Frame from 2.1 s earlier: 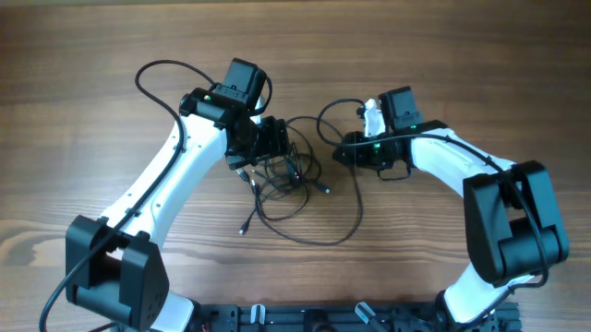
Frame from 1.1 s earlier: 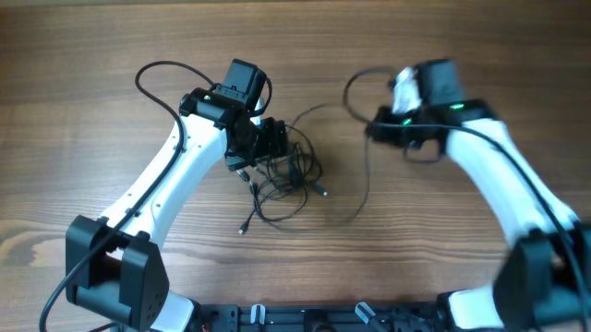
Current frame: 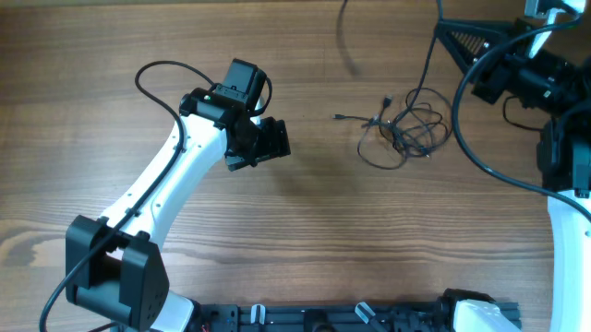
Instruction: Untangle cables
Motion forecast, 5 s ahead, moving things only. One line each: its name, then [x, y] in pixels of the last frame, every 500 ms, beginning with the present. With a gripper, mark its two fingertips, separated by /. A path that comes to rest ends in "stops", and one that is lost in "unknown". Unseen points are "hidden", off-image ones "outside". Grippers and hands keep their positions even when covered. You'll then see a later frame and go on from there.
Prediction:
thick black cable: [406, 83] [417, 92] [406, 78] [419, 80] [437, 90] [467, 118] [487, 132] [489, 136] [489, 143] stops
robot's left gripper: [255, 159]/[288, 150] [255, 159]/[288, 150] [274, 146]/[307, 137] [295, 150]/[327, 145] [289, 156]/[323, 150] [288, 158]/[322, 152] [288, 158]/[321, 153] stops
robot's right gripper: [437, 25]/[437, 25] outside outside outside outside outside outside outside [532, 98]/[558, 138] [496, 127]/[525, 162] [490, 144]/[513, 183]

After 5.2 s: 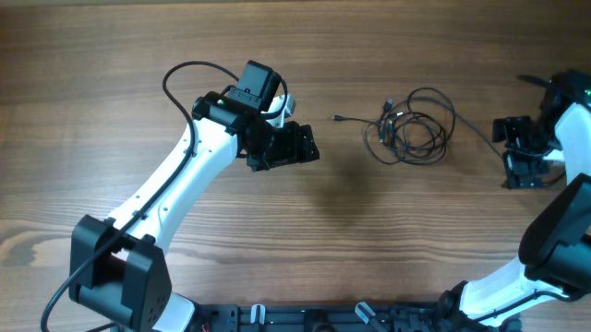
thick black cable: [485, 143] [485, 143] [485, 143] [485, 143] [485, 143] [485, 143] [467, 107] [462, 84] [473, 80] [491, 73] [511, 70]
robot's right gripper: [495, 144]/[505, 186] [497, 145]/[499, 182] [501, 166]/[501, 168] [501, 157]/[501, 176] [508, 155]/[509, 175] [504, 167]/[505, 178] [503, 106]/[503, 106] [562, 16]/[562, 16] [583, 1]/[582, 1] [560, 23]/[559, 23] [589, 25]/[589, 25]

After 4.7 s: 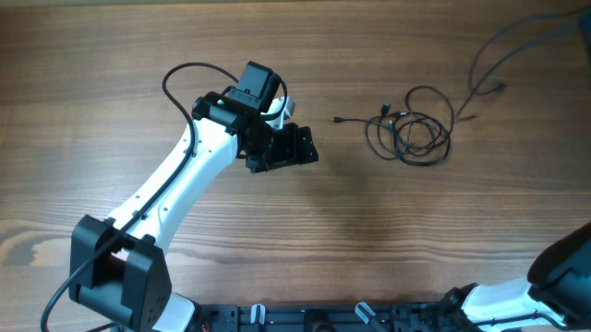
thick black cable: [508, 63] [513, 76] [522, 85] hidden hidden hidden hidden [553, 155] stops
robot's left gripper: [284, 164]/[317, 158] [284, 164]/[317, 158] [284, 164]/[317, 158] [284, 164]/[317, 158] [284, 164]/[317, 158] [284, 164]/[317, 158] [284, 165]/[317, 160] [283, 166]/[316, 160] [282, 165]/[315, 160] [268, 165]/[302, 161] [229, 166]/[267, 158]
robot's right gripper: outside [584, 36]/[583, 36] [587, 80]/[587, 81] outside outside outside outside outside [512, 50]/[547, 74] [430, 106]/[467, 115] [411, 141]/[436, 149]

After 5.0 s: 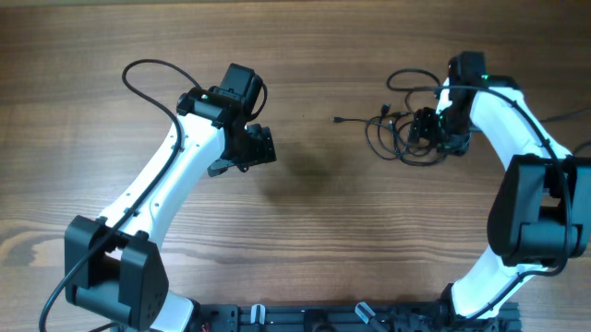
black USB cable: [413, 132] [407, 134] [352, 152] [303, 177] [305, 175] [305, 175] [305, 175] [303, 176] [301, 177] [308, 173] [342, 147]
thin black cable: [403, 136] [396, 139] [339, 151] [300, 166] [303, 164] [303, 164] [303, 164] [301, 165] [297, 166] [284, 165] [267, 157]
robot's left gripper: [229, 166]/[267, 158] [229, 166]/[267, 157] [229, 166]/[267, 158] [236, 162]/[277, 151] [262, 172]/[296, 162] [272, 174]/[299, 165] [275, 165]/[303, 156] [278, 164]/[304, 155] [287, 168]/[294, 165] [252, 174]/[252, 174] [213, 171]/[213, 171]
robot's right gripper: [411, 141]/[436, 149] [418, 149]/[419, 149] [335, 163]/[336, 163] [346, 173]/[346, 173] [348, 172]/[348, 172] [348, 172]/[348, 172] [348, 172]/[348, 172] [348, 172]/[348, 172] [348, 172]/[348, 172] [358, 174]/[358, 175] [431, 123]/[431, 123]

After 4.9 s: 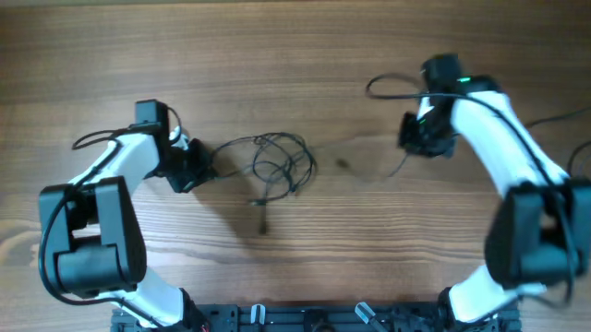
black USB cable: [323, 164] [388, 107] [413, 98] [400, 115] [403, 130] [376, 140] [350, 149] [331, 156] stops
thin black cable: [264, 164] [270, 139] [251, 135] [211, 135] [214, 141] [229, 148] [243, 156] [253, 160] stops
robot's left gripper: [217, 174]/[217, 174] [211, 167]/[211, 167] [170, 145]/[170, 145] [147, 140]/[147, 140] [142, 146]/[142, 146] [193, 144]/[193, 144] [218, 175]/[218, 175] [204, 185]/[204, 185] stops
robot's right gripper: [410, 148]/[411, 148] [501, 79]/[502, 79] [563, 81]/[564, 81] [544, 110]/[544, 110] [576, 147]/[576, 148] [475, 100]/[475, 101] [397, 120]/[400, 121] [379, 138]/[403, 143] [326, 111]/[352, 113] [292, 118]/[314, 132] [293, 112]/[306, 128]

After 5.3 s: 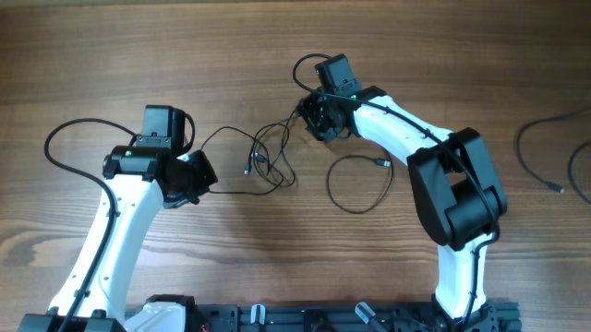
black USB cable: [331, 157] [331, 157] [330, 157] [328, 156] [339, 146] [358, 129] [429, 139] [478, 154] [497, 160] [510, 150] [522, 136]
thin black cable: [253, 160] [253, 160] [253, 160] [253, 160] [259, 157] [270, 152] [287, 160] [264, 163] [219, 162] [226, 164] [246, 168]
robot's left gripper: [204, 185]/[204, 185] [204, 185]/[204, 185] [204, 185]/[204, 185] [204, 185]/[204, 185] [204, 185]/[204, 185] [204, 186]/[204, 186] [201, 186]/[201, 186] [147, 182]/[147, 182] [139, 180]/[139, 180] [203, 173]/[203, 173] [234, 179]/[234, 179]
robot's right gripper: [298, 111]/[308, 125] [302, 106]/[311, 120] [303, 102]/[311, 116] [299, 107]/[303, 113] [303, 111]/[304, 111] [402, 61]/[402, 61] [513, 87]/[514, 87] [554, 118]/[554, 119] [523, 95]/[523, 95] [493, 60]/[493, 60] outside

